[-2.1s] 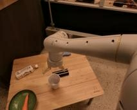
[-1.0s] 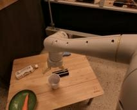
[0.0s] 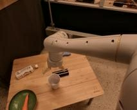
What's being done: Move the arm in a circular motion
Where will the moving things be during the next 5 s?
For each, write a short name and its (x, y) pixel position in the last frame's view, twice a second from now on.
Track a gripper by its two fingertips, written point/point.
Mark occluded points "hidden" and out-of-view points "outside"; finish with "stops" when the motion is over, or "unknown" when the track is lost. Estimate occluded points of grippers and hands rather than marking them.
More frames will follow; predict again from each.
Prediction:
robot's right gripper: (45, 73)/(62, 70) (45, 69)/(62, 65) (51, 56)/(66, 54) (65, 54)/(79, 54) (76, 63)/(91, 64) (71, 73)/(88, 71) (54, 73)/(70, 68) (39, 68)/(55, 60) (44, 57)/(59, 51) (63, 53)/(77, 51) (76, 58)/(91, 59)

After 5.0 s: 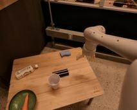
robot's right gripper: (76, 58)/(91, 59) (80, 69)/(96, 69) (65, 76)/(82, 71) (48, 73)/(64, 65) (39, 63)/(54, 55) (46, 53)/(60, 48) (59, 53)/(73, 51) (72, 60)/(87, 60) (71, 70)/(88, 69) (55, 74)/(72, 68) (38, 68)/(54, 60)

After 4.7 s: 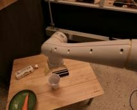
robot's right gripper: (47, 73)/(63, 66) (36, 63)/(53, 56) (47, 52)/(61, 48) (63, 51)/(77, 51) (77, 58)/(90, 60) (76, 67)/(91, 67) (59, 70)/(75, 67) (45, 66)/(60, 60) (45, 56)/(60, 53) (55, 56)/(69, 55) (68, 60)/(82, 61)

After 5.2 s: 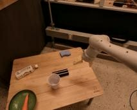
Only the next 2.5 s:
robot's right gripper: (73, 63)/(87, 64) (75, 72)/(89, 71) (58, 79)/(73, 73) (38, 77)/(54, 68) (39, 66)/(54, 59) (52, 63)/(67, 59)

